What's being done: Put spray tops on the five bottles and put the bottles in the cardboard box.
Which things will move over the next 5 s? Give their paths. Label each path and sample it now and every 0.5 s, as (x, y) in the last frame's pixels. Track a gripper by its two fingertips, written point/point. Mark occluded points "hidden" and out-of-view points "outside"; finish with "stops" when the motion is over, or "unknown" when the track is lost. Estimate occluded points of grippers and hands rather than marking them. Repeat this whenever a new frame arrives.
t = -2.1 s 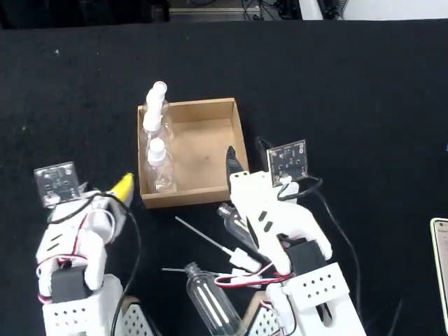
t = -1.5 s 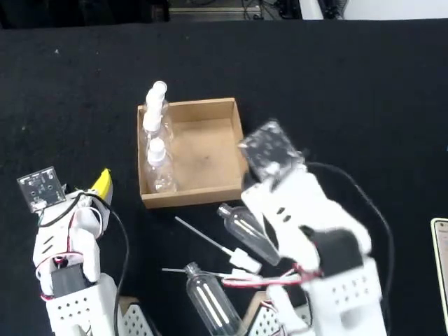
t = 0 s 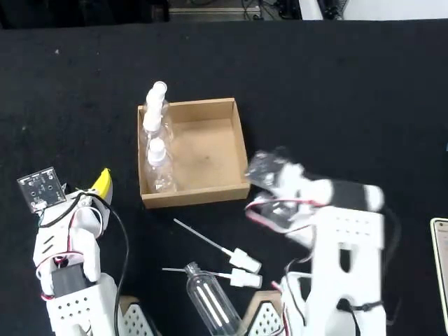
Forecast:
clear plastic bottle: (288, 216) (347, 200) (363, 197) (368, 197) (373, 196) (376, 192) (375, 192) hidden (377, 184) (393, 162) hidden
left gripper: (66, 183)/(106, 169) (66, 183)/(106, 169) (66, 183)/(106, 169) (66, 183)/(106, 169) (66, 183)/(106, 169) (66, 183)/(106, 169) (66, 183)/(106, 169) (66, 183)/(106, 169) (65, 183)/(106, 169) (78, 184)/(121, 176) (169, 195)/(191, 213)
right gripper: (279, 221)/(298, 204) (336, 201)/(360, 197) (353, 199)/(377, 194) (359, 202)/(381, 192) (364, 202)/(384, 188) (367, 199)/(386, 183) (365, 198)/(385, 182) (364, 197)/(385, 181) (367, 187)/(388, 173) (380, 157)/(407, 146) outside

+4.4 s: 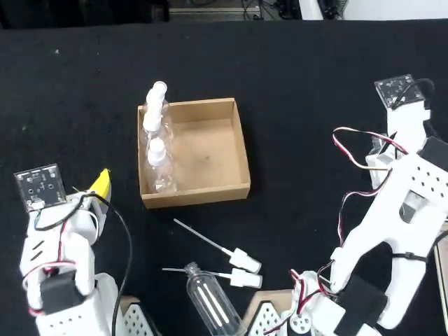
clear plastic bottle: (393, 162) hidden hidden hidden hidden hidden hidden hidden (330, 136) (276, 153) (260, 158)
white spray top with tube: (233, 253) (233, 253) (233, 253) (232, 255) (231, 256) hidden hidden (255, 134) (223, 100) (204, 75) (217, 88)
white spray top with tube: (230, 276) (230, 276) (230, 276) hidden hidden hidden hidden (233, 256) stops
left gripper: (60, 182)/(106, 169) (151, 193)/(177, 205) (242, 204)/(248, 242) (243, 230)/(242, 259) (246, 247)/(239, 269) (250, 227)/(246, 248) (255, 208)/(253, 227) (256, 142)/(271, 162) (217, 83)/(245, 98) (187, 58)/(218, 62) (199, 62)/(235, 70)
right gripper: (380, 157)/(407, 146) outside outside outside outside outside outside outside (309, 129)/(347, 125) (256, 144)/(293, 138) (239, 148)/(277, 142)

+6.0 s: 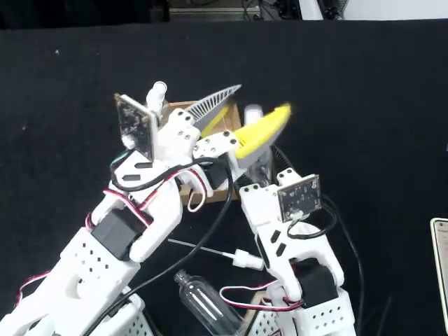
clear plastic bottle: (257, 162) (256, 162) (243, 148) (229, 134) (222, 129) (218, 130) (217, 131) (216, 130) (214, 130) (216, 136) (218, 137)
white spray top with tube: (254, 130) (258, 136) (245, 121) (232, 105) (225, 103) (221, 105) (219, 106) (217, 106) (214, 106) (216, 114) (218, 115)
left gripper: (242, 85)/(289, 106) (188, 62)/(246, 78) (109, 38)/(172, 43) (30, 15)/(98, 7) (35, 11)/(101, 0) (48, 11)/(113, 2) stops
right gripper: (232, 150)/(270, 143) (232, 149)/(269, 141) (222, 133)/(255, 125) (211, 117)/(242, 110) (205, 113)/(235, 106) (202, 115)/(231, 108) (201, 116)/(229, 110) (199, 116)/(228, 109) (196, 117)/(225, 108) (196, 118)/(237, 104) (199, 118)/(242, 106)

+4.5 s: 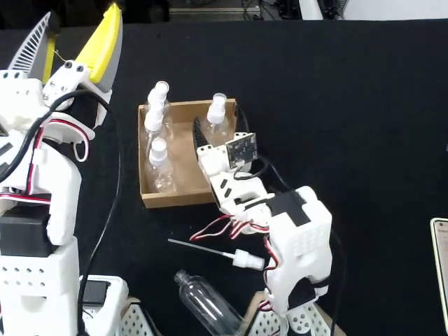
clear plastic bottle: (216, 136) (218, 137) (218, 139) (218, 139) (218, 139) (217, 134) (214, 126) stops
white spray top with tube: (216, 114) (218, 115) (219, 117) (219, 118) (219, 117) (218, 113) (216, 104) stops
left gripper: (50, 11)/(115, 3) (50, 11)/(115, 3) (51, 11)/(116, 3) (52, 11)/(117, 3) (53, 11)/(118, 3) (53, 11)/(118, 3) (53, 11)/(118, 3) (53, 11)/(118, 3) (53, 11)/(118, 3) (53, 11)/(118, 3) (34, 12)/(98, 0)
right gripper: (196, 118)/(237, 104) (199, 118)/(242, 106) (207, 136)/(247, 126) (213, 149)/(250, 140) (215, 153)/(248, 145) (208, 152)/(241, 145) (205, 143)/(239, 138) (205, 142)/(238, 137) (207, 142)/(241, 137) (225, 182)/(254, 168) (199, 258)/(224, 231)

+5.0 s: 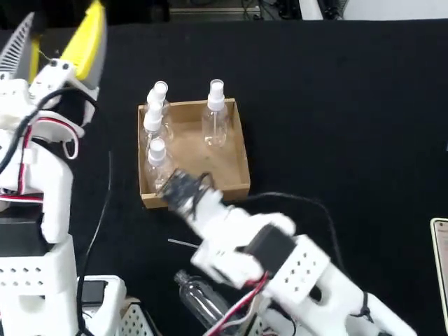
clear plastic bottle: (209, 306) (209, 306) (216, 307) (225, 303) (228, 301) (229, 299) (231, 297) (231, 297) (232, 297) (234, 294) (238, 289)
right gripper: (199, 258)/(224, 231) (192, 291)/(212, 260) (199, 302)/(216, 273) (207, 294)/(226, 265) (211, 288)/(231, 260) (214, 282)/(236, 256) (218, 276)/(241, 251) (221, 276)/(239, 249) (224, 278)/(236, 247) (229, 277)/(236, 245) (239, 272)/(240, 240)

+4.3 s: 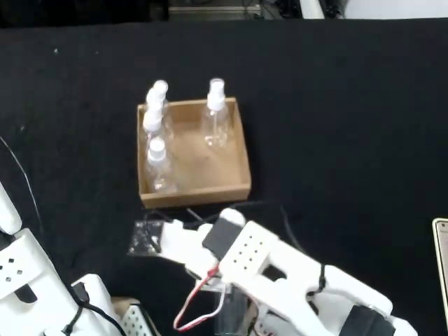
clear plastic bottle: (232, 297) (236, 291) (240, 285) (244, 280) (244, 279) (253, 271) (276, 237) (337, 193) (374, 200) (367, 203) (359, 207)
white spray top with tube: (237, 249) hidden hidden hidden (270, 245) (272, 246) hidden (279, 248) stops
right gripper: (225, 279)/(234, 246) (235, 274)/(239, 242) (244, 269)/(243, 237) (250, 270)/(244, 239) (242, 293)/(235, 262) (248, 285)/(244, 257) (270, 251)/(271, 225) (329, 205)/(344, 182) (364, 190)/(386, 204) (367, 197)/(377, 191) (370, 204)/(368, 178)

